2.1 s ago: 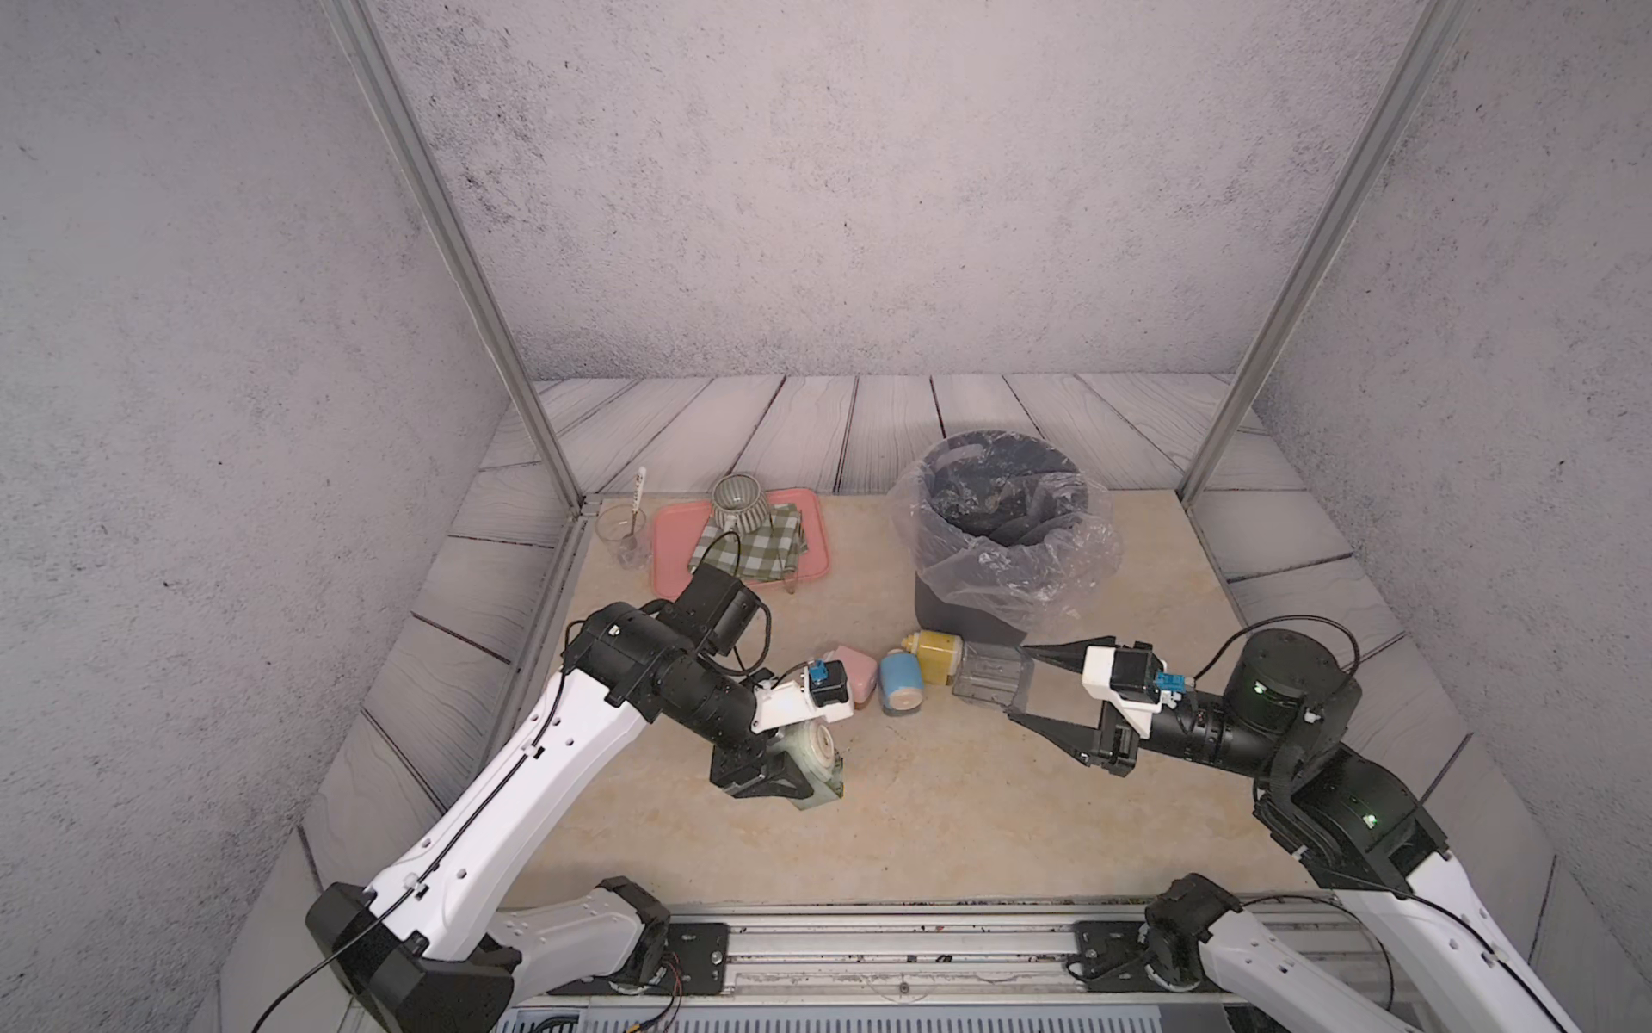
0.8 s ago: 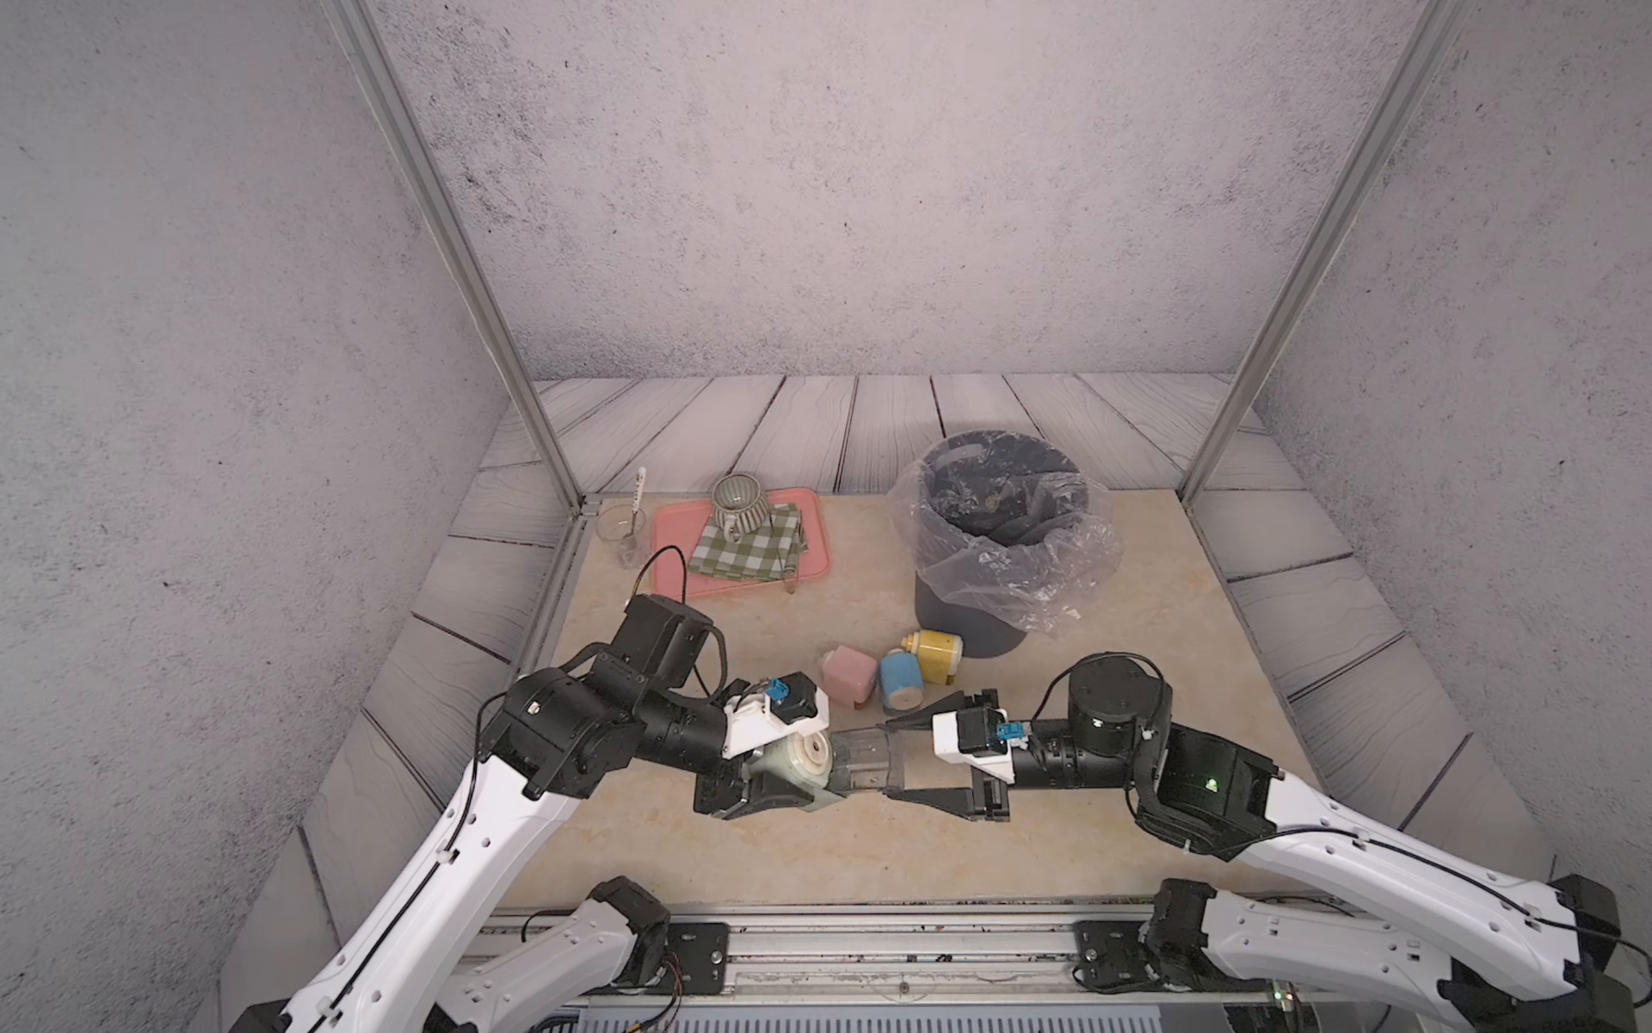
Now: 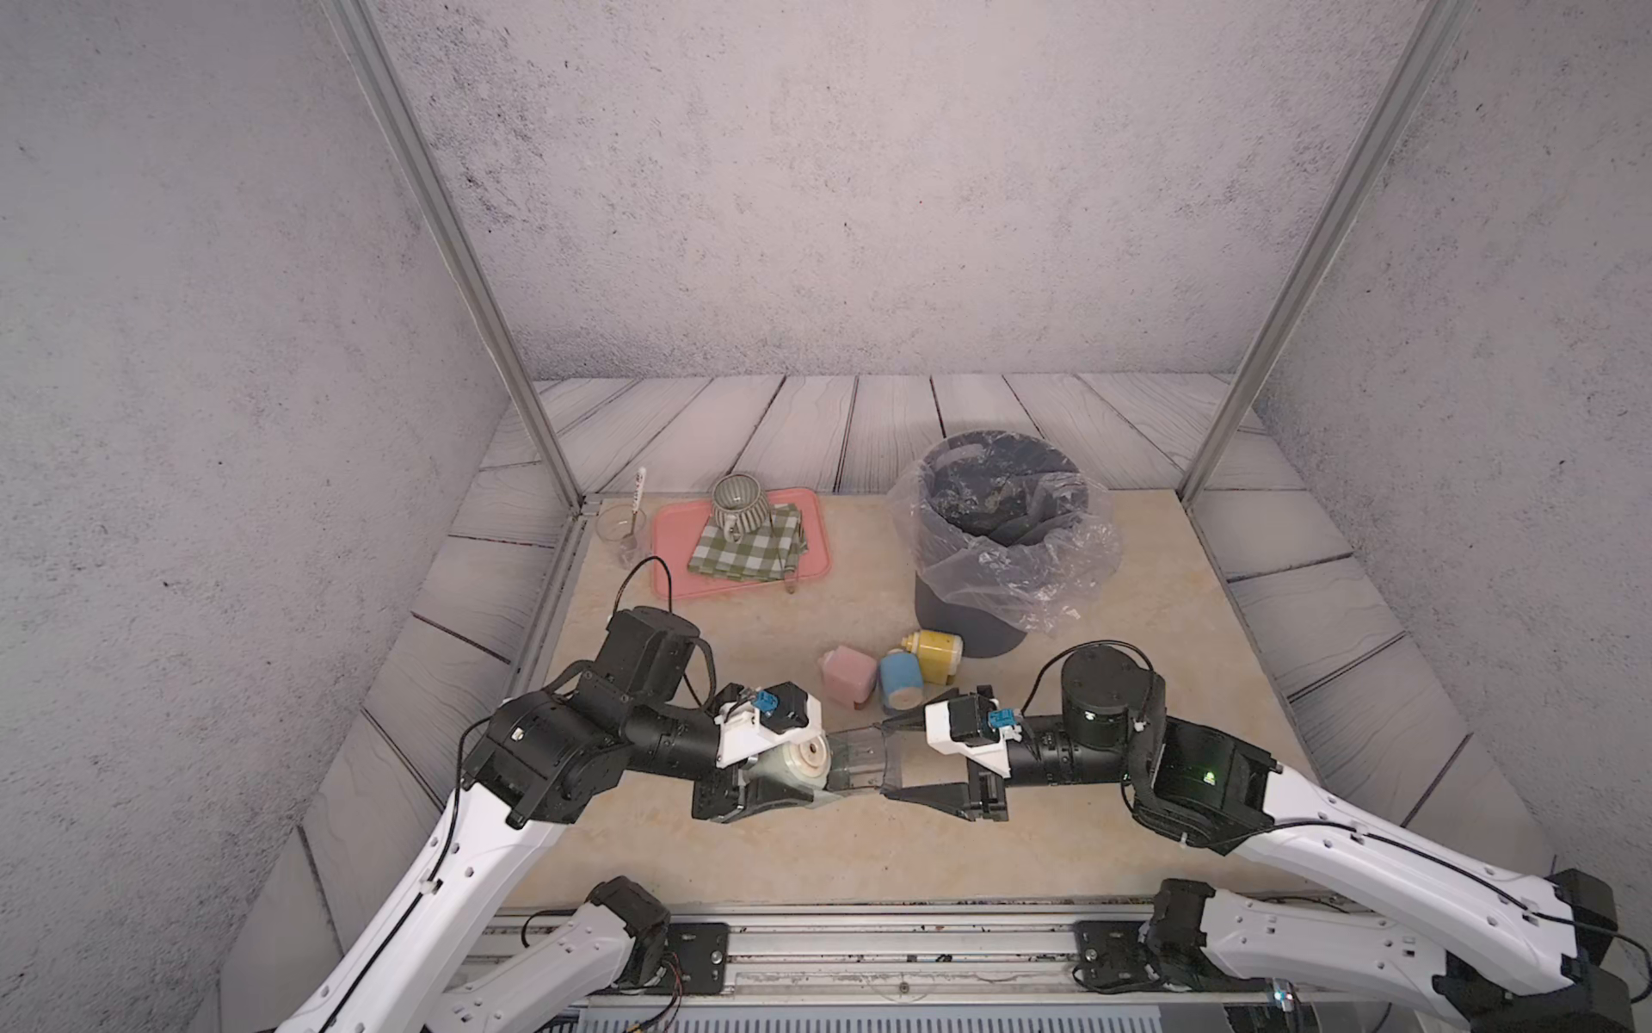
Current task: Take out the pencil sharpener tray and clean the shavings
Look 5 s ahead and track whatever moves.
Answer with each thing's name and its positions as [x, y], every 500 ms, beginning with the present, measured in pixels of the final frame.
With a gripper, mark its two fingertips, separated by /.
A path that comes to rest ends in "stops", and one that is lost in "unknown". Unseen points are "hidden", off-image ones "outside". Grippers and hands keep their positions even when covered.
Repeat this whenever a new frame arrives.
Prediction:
clear grey shavings tray: [857, 759] [849, 759] [847, 757] [835, 762] [826, 767] [824, 769] [821, 771] stops
right gripper: [880, 793]/[878, 726] [872, 793]/[872, 726] [870, 790]/[867, 723] [861, 783]/[862, 739] [853, 776]/[855, 752] [845, 772]/[847, 757] [837, 769]/[840, 759] stops

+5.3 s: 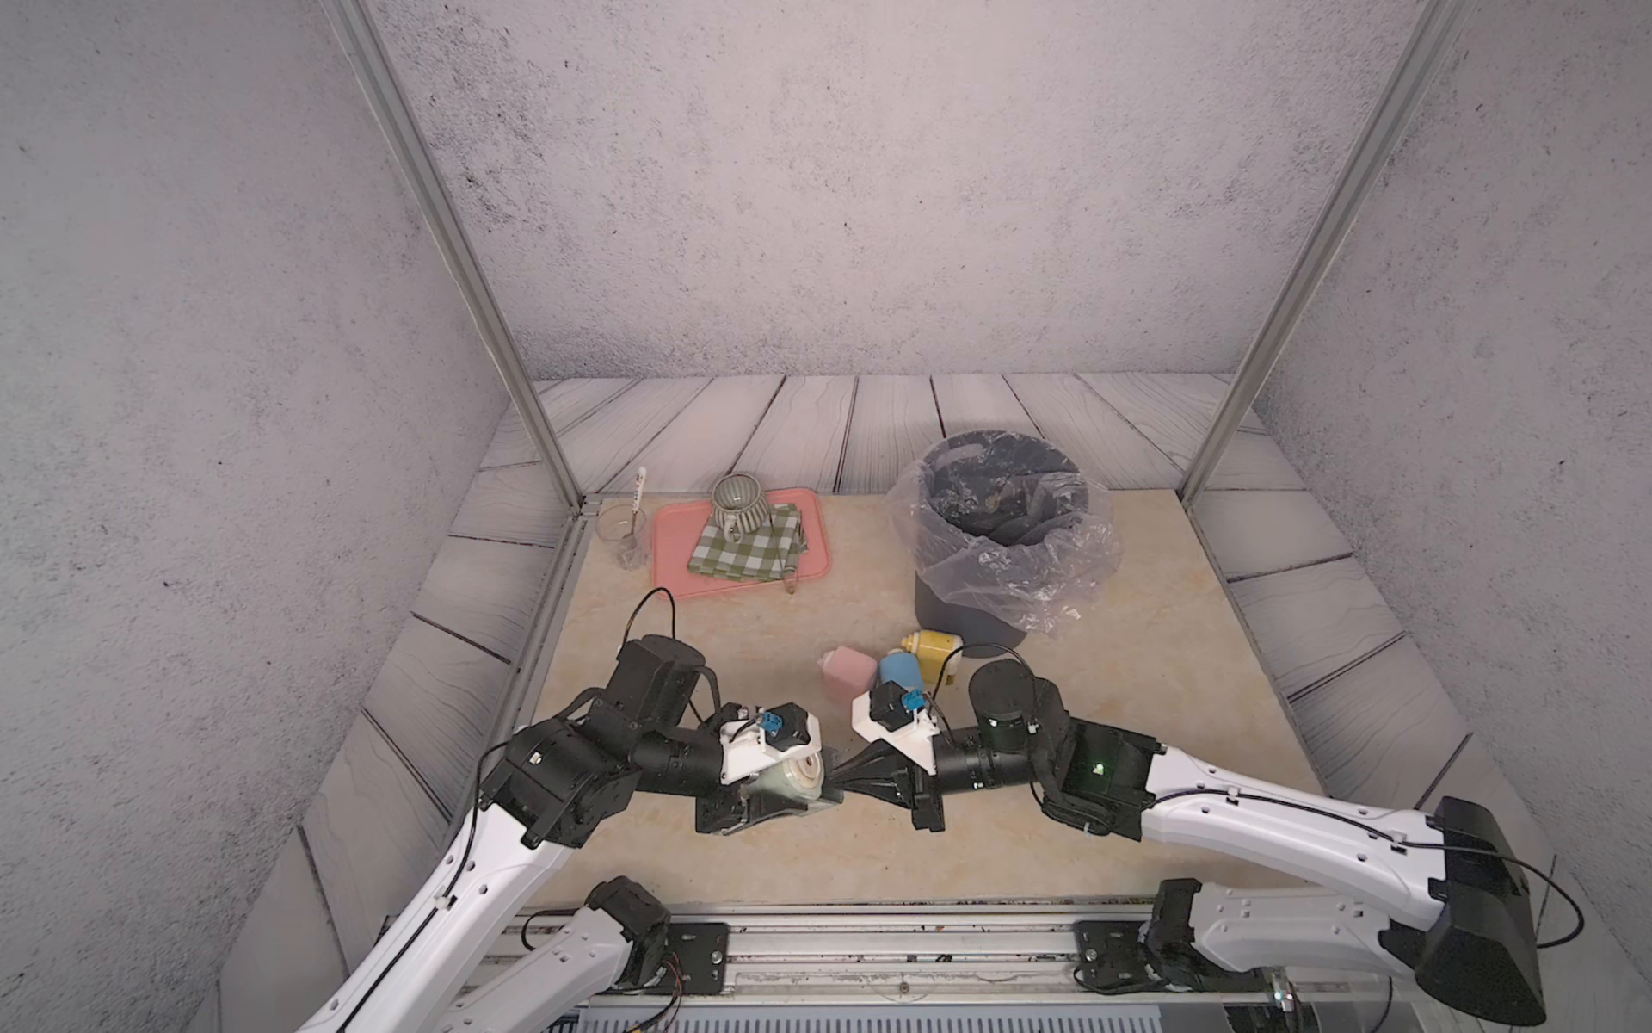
green pencil sharpener: [787, 775] [798, 773] [780, 763] [757, 733] [748, 709] stops
clear grey shavings tray: [810, 775] [815, 775] [792, 772] hidden hidden hidden hidden hidden [756, 695] hidden hidden
pink pencil sharpener: [847, 674] [847, 674] [847, 674] [847, 674] [847, 674] [847, 674] [847, 674] [847, 674] [839, 689] [802, 763] [797, 784]
clear pink shavings tray: [857, 682] [857, 682] [857, 682] [857, 682] [857, 682] [857, 682] [857, 682] [857, 682] [852, 697] [824, 775] [819, 795]
left gripper: [808, 811]/[810, 746] [810, 804]/[815, 746] [779, 786]/[786, 738] [768, 750]/[755, 711] [761, 725]/[738, 691] [759, 721]/[734, 688] [759, 725]/[722, 676] [784, 708]/[764, 658] [806, 709]/[805, 658] [795, 792]/[805, 734] [794, 813]/[807, 754]
right gripper: [831, 782]/[834, 772] [876, 772]/[885, 744] [981, 733]/[1008, 693] [991, 731]/[1023, 695] [991, 732]/[1024, 698] [991, 737]/[1023, 702] [991, 739]/[1022, 705] [990, 740]/[1021, 706] [972, 754]/[1002, 712] [891, 816]/[916, 732] [864, 834]/[886, 740]

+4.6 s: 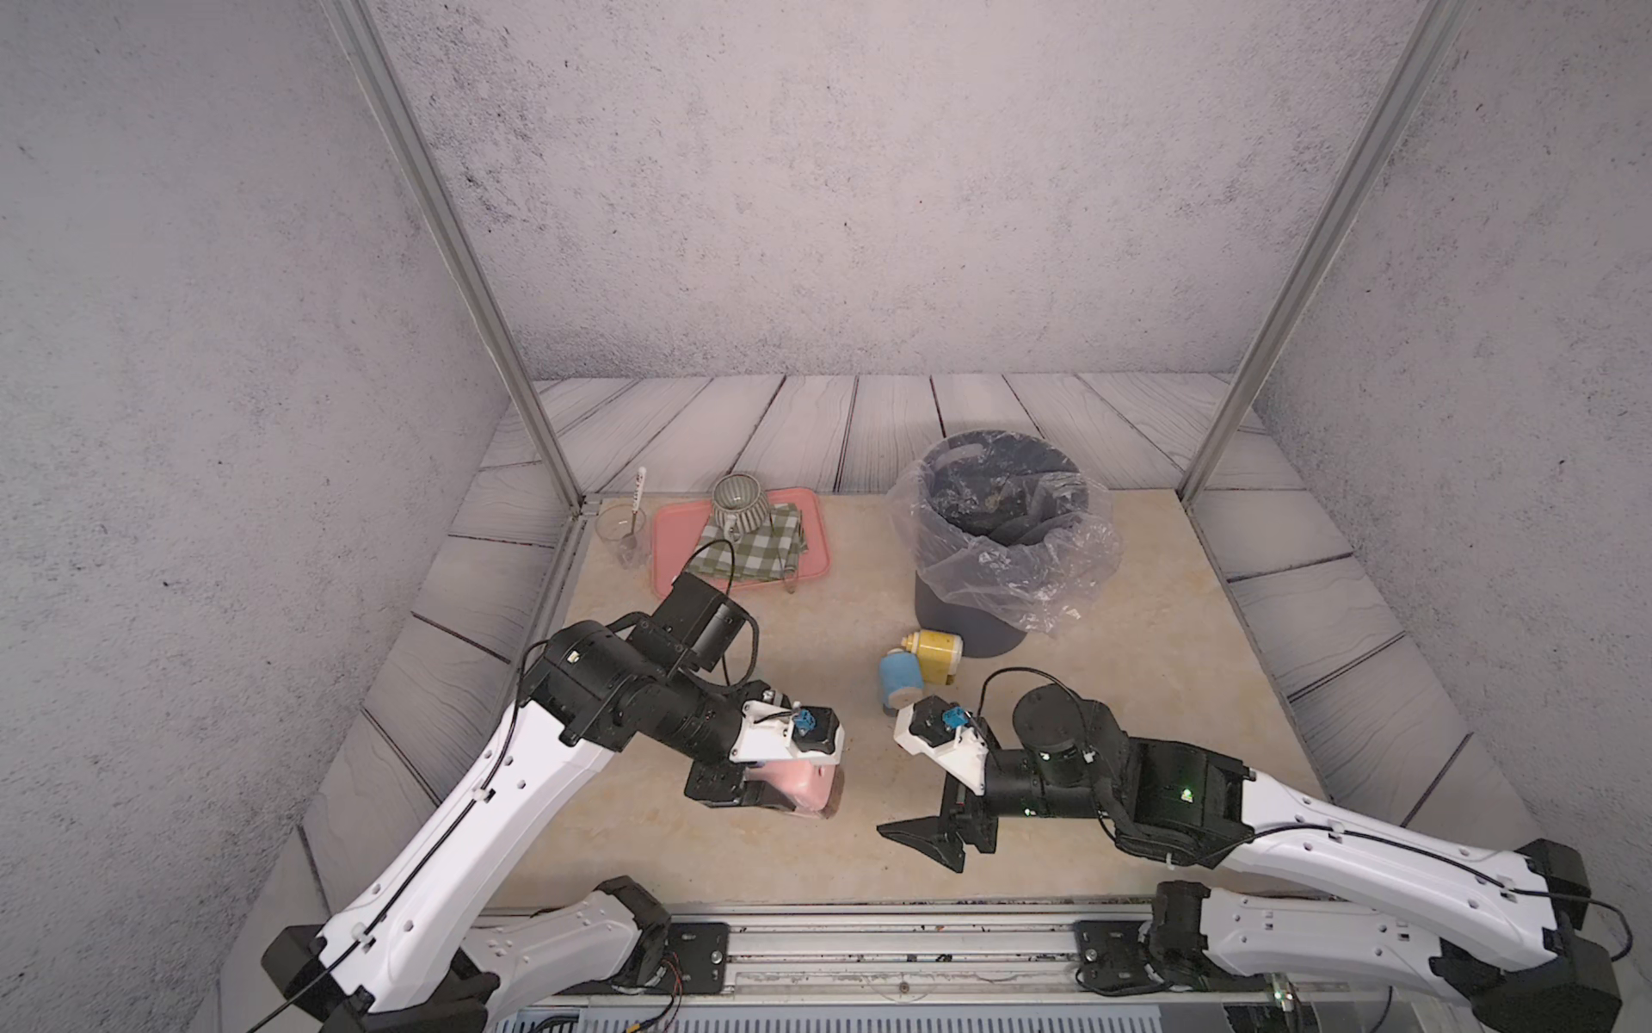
right gripper: [875, 829]/[898, 736] [856, 839]/[876, 744] [828, 856]/[845, 757] [821, 857]/[840, 757] [818, 854]/[838, 756] [828, 850]/[846, 753] stops

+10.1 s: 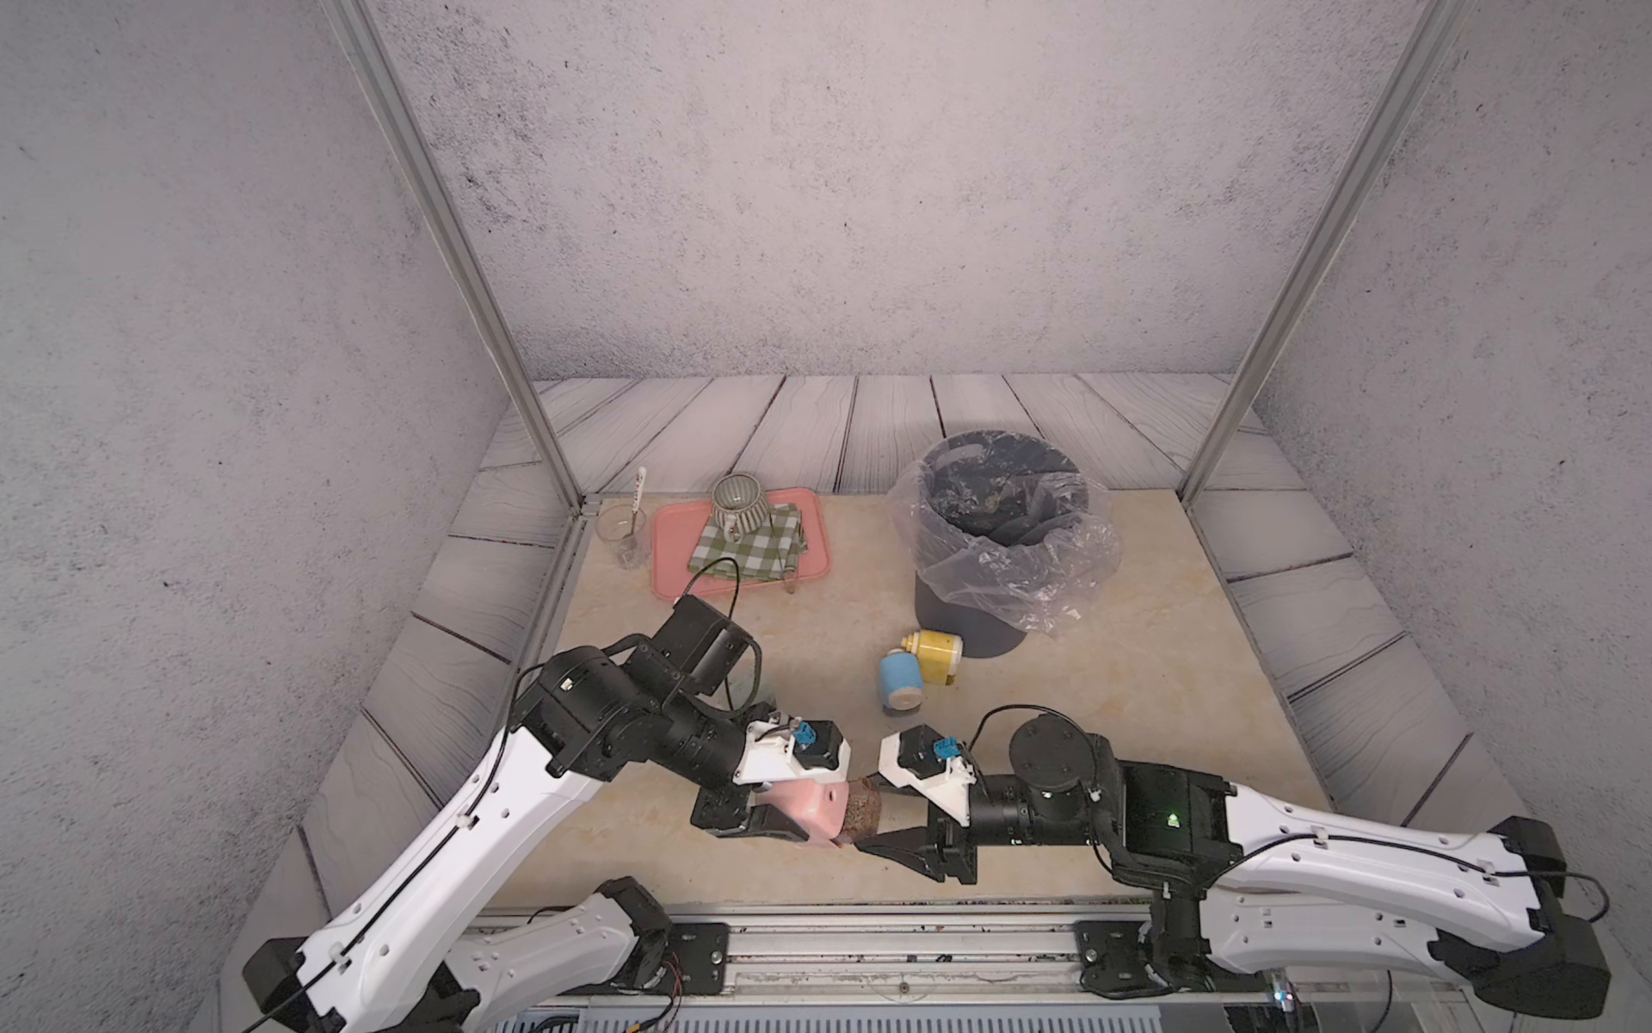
pink pencil sharpener: [808, 806] [801, 811] [799, 817] [802, 826] [803, 838] stops
clear pink shavings tray: [852, 811] [872, 802] [902, 741] [980, 577] [1029, 482] [1036, 469] [1030, 476] [1043, 469] [1016, 469] [1009, 460] [1007, 458]
left gripper: [808, 839]/[818, 775] [801, 845]/[813, 780] [799, 850]/[812, 786] [803, 860]/[815, 795] [805, 872]/[815, 807] [804, 882]/[812, 817] stops
right gripper: [854, 842]/[862, 777] [878, 833]/[888, 770] [899, 769]/[921, 713] [959, 604]/[984, 557] [1021, 508]/[1024, 468] [1054, 494]/[1037, 455] [1041, 505]/[1035, 455] [1055, 500]/[1050, 446] [1023, 500]/[1035, 448] [1016, 491]/[1024, 439] [1013, 489]/[1021, 438]

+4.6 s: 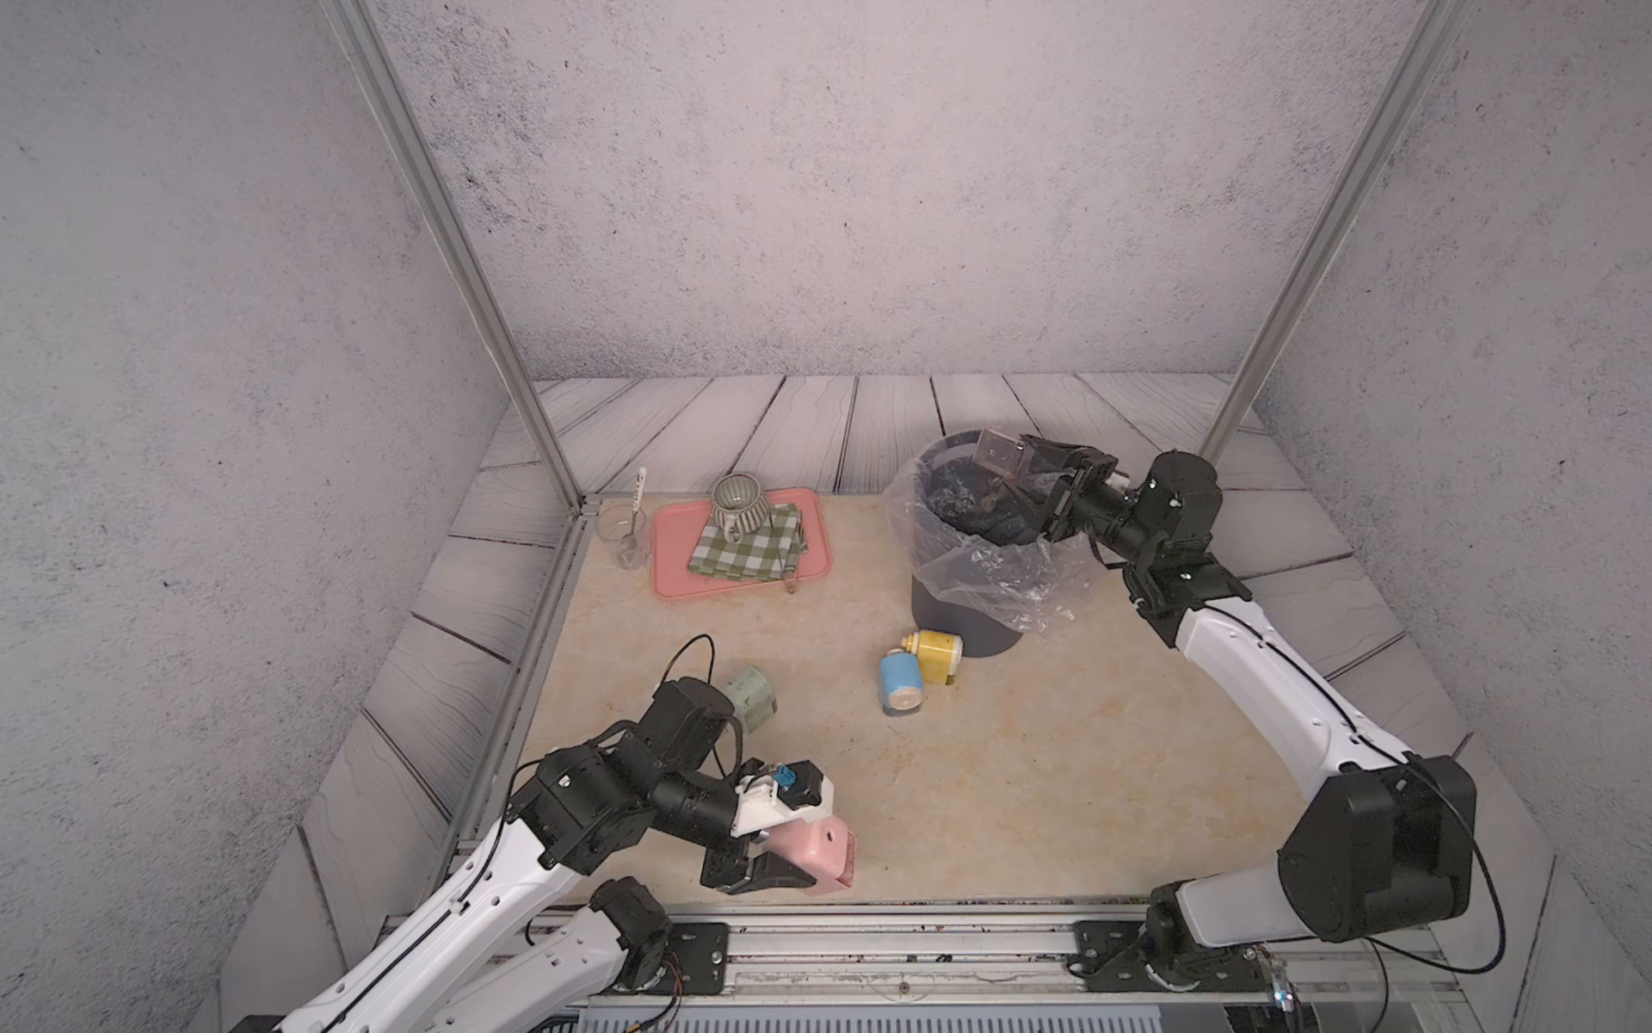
pink pencil sharpener: [810, 847] [810, 847] [810, 845] [809, 840] [809, 835] [815, 825] [820, 814] [824, 807] stops
clear pink shavings tray: [1009, 457] [1006, 459] [1004, 462] [1004, 466] [1004, 488] [1003, 581] [1002, 673] [987, 736] [952, 756] [917, 776] [896, 788]
left gripper: [816, 883]/[818, 816] [814, 883]/[818, 816] [813, 881]/[818, 814] [813, 875]/[818, 810] [814, 868]/[819, 804] [820, 859]/[824, 794] [825, 850]/[828, 783] [830, 843]/[832, 776] stops
right gripper: [1017, 488]/[1022, 436] [1012, 490]/[1021, 438] [1010, 493]/[1021, 441] [1013, 497]/[1023, 446] [1015, 520]/[1025, 467] [1016, 613]/[1026, 557] [1016, 706]/[1027, 646] [1002, 769]/[1012, 707] [965, 788]/[972, 724] [928, 807]/[932, 741] [906, 819]/[909, 752]

